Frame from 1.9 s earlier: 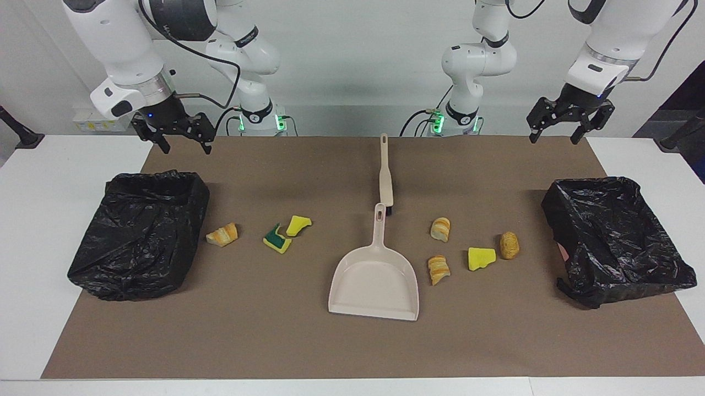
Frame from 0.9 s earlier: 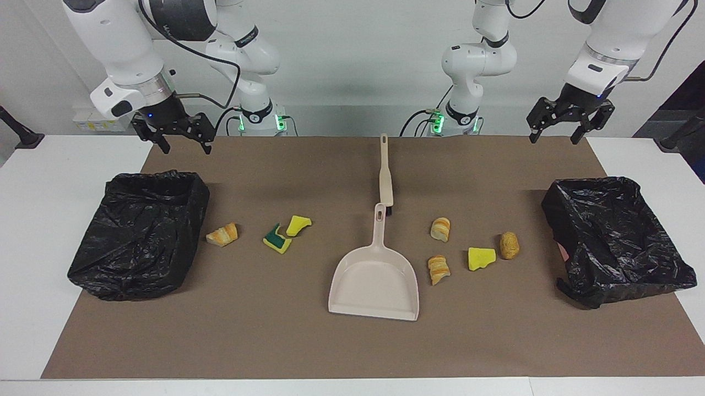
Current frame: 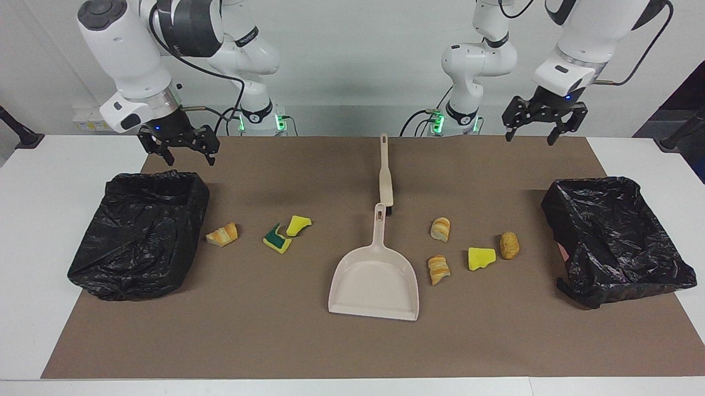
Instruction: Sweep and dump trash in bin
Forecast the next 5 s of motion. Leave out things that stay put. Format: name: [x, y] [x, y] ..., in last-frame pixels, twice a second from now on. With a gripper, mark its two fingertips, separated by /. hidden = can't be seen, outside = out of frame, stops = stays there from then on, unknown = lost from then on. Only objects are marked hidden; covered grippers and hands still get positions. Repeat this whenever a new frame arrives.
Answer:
beige dustpan: [374, 276] [374, 276] [374, 276] [374, 276] [374, 276] [374, 276] [374, 276] [374, 276] [377, 276] [383, 273] [382, 260]
beige hand brush: [386, 178] [386, 178] [386, 178] [386, 178] [386, 178] [386, 178] [397, 179] [433, 180] [492, 198] [534, 220] [520, 227]
robot's left gripper: [513, 139]/[552, 142] [447, 143]/[482, 147] [395, 148]/[425, 152] [377, 154]/[403, 158] [373, 156]/[399, 159] [380, 160]/[391, 162] [391, 161]/[398, 162] [425, 158]/[433, 159] [484, 166]/[492, 165] [516, 201]/[525, 200] [507, 207]/[515, 205]
robot's right gripper: [172, 162]/[210, 162] [187, 170]/[224, 168] [229, 178]/[265, 173] [291, 188]/[325, 187] [317, 200]/[350, 200] [330, 207]/[362, 208] [357, 223]/[387, 223] [364, 226]/[386, 226] [367, 230]/[383, 230] [372, 229]/[382, 227] [350, 214]/[359, 210]

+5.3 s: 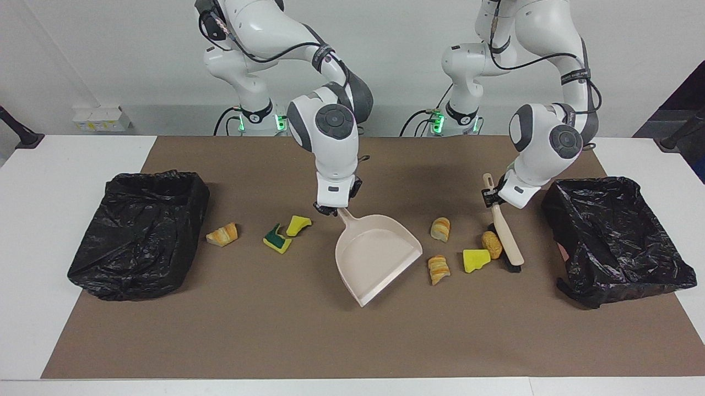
beige dustpan: [372, 252] [369, 234] stops
beige hand brush: [504, 227] [475, 225] [476, 225] [461, 217] [415, 209] [407, 204] [476, 242] [480, 270] [440, 251] [413, 229] [415, 214]
half bread roll: [441, 229] [441, 229] [441, 229] [435, 227] [398, 218] [367, 219] stops
croissant piece: [438, 268] [433, 272] [431, 272] [431, 272] [430, 273] [430, 273] [430, 273] [430, 273] [416, 262] [397, 245] [385, 244]
yellow sponge piece: [476, 260] [454, 266] [453, 266] [453, 266] [453, 266] [453, 266] [453, 266] [453, 266] [427, 244] [399, 224] [393, 217]
oval brown bread roll: [492, 244] [460, 242] [457, 242] [450, 241] [405, 235] [387, 232] [386, 232] [386, 232] [386, 232] [381, 229] [378, 228]
robot's left gripper: [489, 206]/[497, 205] [460, 203]/[468, 202] [467, 205]/[475, 205] [449, 196]/[456, 195] [403, 187]/[410, 187] [394, 180]/[402, 180] [466, 214]/[476, 214] [481, 241]/[491, 242] [441, 226]/[449, 229] [417, 199]/[425, 201] [399, 185]/[407, 187]
robot's right gripper: [335, 214]/[344, 208] [324, 220]/[327, 211] stops

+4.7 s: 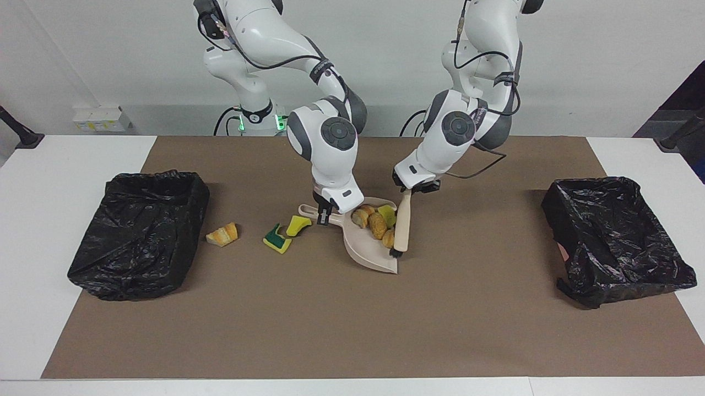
beige dustpan: [366, 231] [367, 235] [372, 239] [371, 237] [368, 237] [365, 238] [347, 238] [299, 224] [247, 215] [186, 210] [123, 212]
beige hand brush: [402, 220] [424, 209] [441, 202] [437, 192] [430, 192] [439, 196] [412, 178] [388, 176] [384, 180] stops
half bread roll: [362, 217] [366, 221] [373, 224] [371, 221] [368, 222] [366, 223] [348, 222] [301, 206] [250, 199] [191, 194] [133, 196]
croissant piece: [389, 238] [381, 249] [386, 254] [385, 252] [383, 253] [379, 254] [361, 254] [316, 238] [264, 229] [203, 224] [139, 227]
yellow sponge piece: [387, 216] [398, 219] [410, 222] [406, 220] [399, 221] [393, 223] [376, 221] [331, 202] [279, 191] [221, 186] [165, 193]
oval brown bread roll: [377, 225] [379, 230] [385, 233] [384, 231] [382, 232] [378, 233] [361, 232] [314, 216] [262, 207] [203, 202] [144, 205]
robot's left gripper: [402, 191]/[410, 193] [415, 184]/[423, 185] [434, 180]/[442, 180] [426, 170]/[433, 171] [408, 166]/[415, 167] [428, 173]/[436, 173] [401, 158]/[409, 157] [378, 157]/[386, 157] [372, 164]/[379, 163] [369, 165]/[383, 164] [402, 189]/[430, 187]
robot's right gripper: [323, 224]/[324, 215] [324, 227]/[326, 218] [329, 232]/[331, 223] [328, 229]/[330, 220] [328, 228]/[330, 219] [323, 230]/[325, 221] [301, 231]/[304, 221] [250, 221]/[252, 211] [199, 218]/[201, 207] [131, 211]/[133, 200] [58, 203]/[62, 192]

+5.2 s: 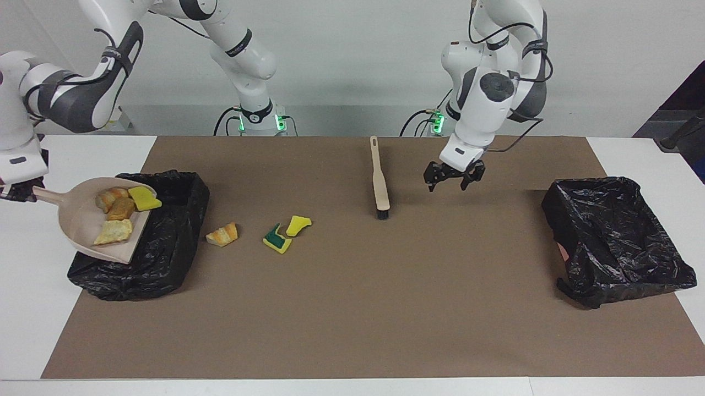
beige dustpan: [99, 216] [89, 226] [74, 218] [78, 209] [148, 216] [216, 233] [271, 254] [321, 261] [354, 283] [357, 293] [356, 293]
half bread roll: [111, 199] [122, 213] [130, 216] [132, 229] hidden [132, 231] stops
croissant piece: [113, 232] [116, 248] [141, 264] stops
yellow sponge piece: [144, 199] [155, 215] [157, 213] [157, 213] hidden [157, 213] stops
oval brown bread roll: [121, 210] [131, 226] [148, 232] [148, 232] hidden [148, 232] stops
robot's left gripper: [430, 190]/[459, 189] [493, 168]/[527, 168] [515, 136]/[552, 135] [529, 133]/[565, 133] [534, 126]/[572, 126] [535, 125]/[573, 125] stops
robot's right gripper: [32, 200]/[39, 189] [28, 197]/[37, 187] [13, 182]/[23, 171] [3, 166]/[12, 155] [83, 191]/[90, 181] [165, 206]/[174, 197] [234, 204]/[245, 200] [303, 208]/[314, 206] [357, 238]/[367, 238] [348, 243]/[371, 244] [343, 224]/[376, 224]

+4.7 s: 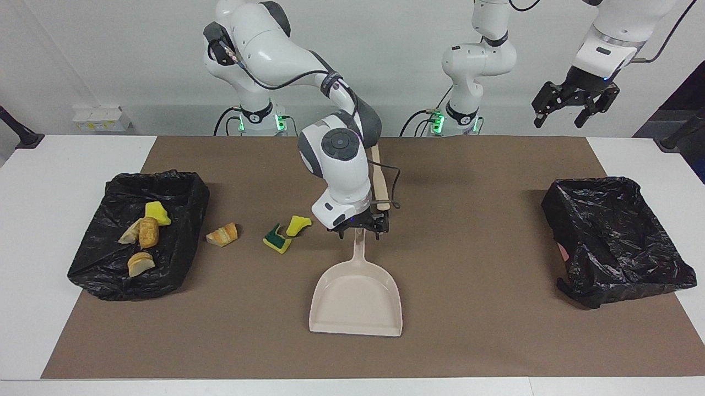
beige hand brush: [379, 181] [379, 181] [379, 181] [378, 181] [375, 177] [372, 173] [343, 177] [297, 185] [237, 212] [215, 223] [246, 224]
croissant piece: [222, 234] [222, 234] [222, 234] [222, 234] [222, 234] [222, 234] [222, 234] [222, 234] [222, 234] [224, 234] [244, 234]
robot's left gripper: [540, 125]/[577, 124] [540, 125]/[577, 124] [540, 125]/[577, 124] [540, 125]/[577, 124] [540, 125]/[577, 124] [540, 125]/[577, 124] [535, 129]/[574, 129] [463, 181]/[502, 186] [393, 215]/[428, 221] [353, 226]/[385, 233] [345, 237]/[375, 244]
robot's right gripper: [343, 238]/[376, 239] [349, 208]/[381, 208] [362, 178]/[391, 177] [365, 163]/[388, 162] [369, 160]/[381, 159] [373, 155]/[380, 155] [348, 137]/[356, 137] [298, 155]/[306, 156] [241, 182]/[249, 183] [221, 194]/[229, 196] [245, 196]/[253, 196]

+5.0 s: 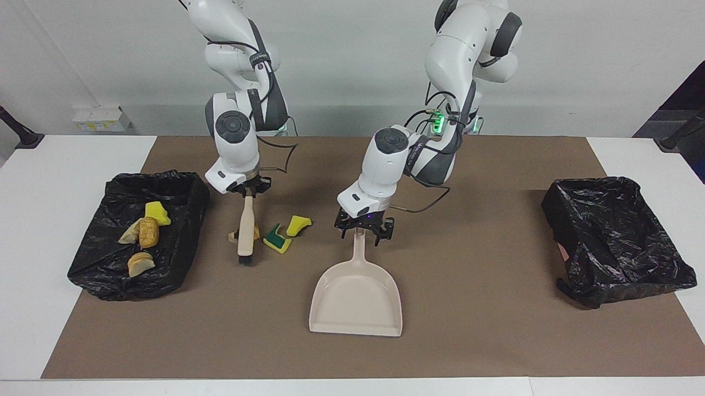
beige dustpan: [356, 293] [354, 297] [373, 298] [394, 263] [389, 227] [376, 218] [373, 214] [378, 216] [407, 227] [431, 229] [434, 228]
beige hand brush: [247, 224] [248, 220] [238, 219] [236, 221] [248, 221] [280, 223] [324, 216] [340, 206] [336, 196] [349, 183] [363, 176]
croissant piece: [245, 234] [262, 234] [263, 234] [263, 234] [271, 232] [295, 226] [347, 214] [371, 211] [399, 224] [422, 228] [426, 227]
green and yellow sponge piece: [278, 239] [286, 243] [286, 243] [286, 243] [290, 243] [308, 242] [356, 233] [384, 228] [417, 235] [445, 236] [448, 236]
small yellow sponge piece: [298, 225] [300, 225] [300, 225] [300, 225] [304, 225] [324, 226] [367, 212] [390, 208] [419, 216] [442, 216] [445, 217]
robot's left gripper: [344, 237]/[375, 244] [358, 244]/[369, 247] [395, 245]/[405, 250] [430, 224]/[437, 232] [431, 199]/[435, 208] [413, 195]/[417, 203] [415, 191]/[418, 199] [419, 192]/[423, 200] [439, 196]/[445, 204] [468, 190]/[476, 198] [468, 195]/[475, 202]
robot's right gripper: [246, 196]/[254, 196] [243, 188]/[252, 188] [231, 189]/[239, 188] [229, 191]/[237, 190] [239, 193]/[247, 192] [268, 197]/[276, 196] [313, 192]/[321, 191] [334, 182]/[342, 179] [318, 168]/[326, 166] [339, 156]/[347, 155] [362, 151]/[369, 151]

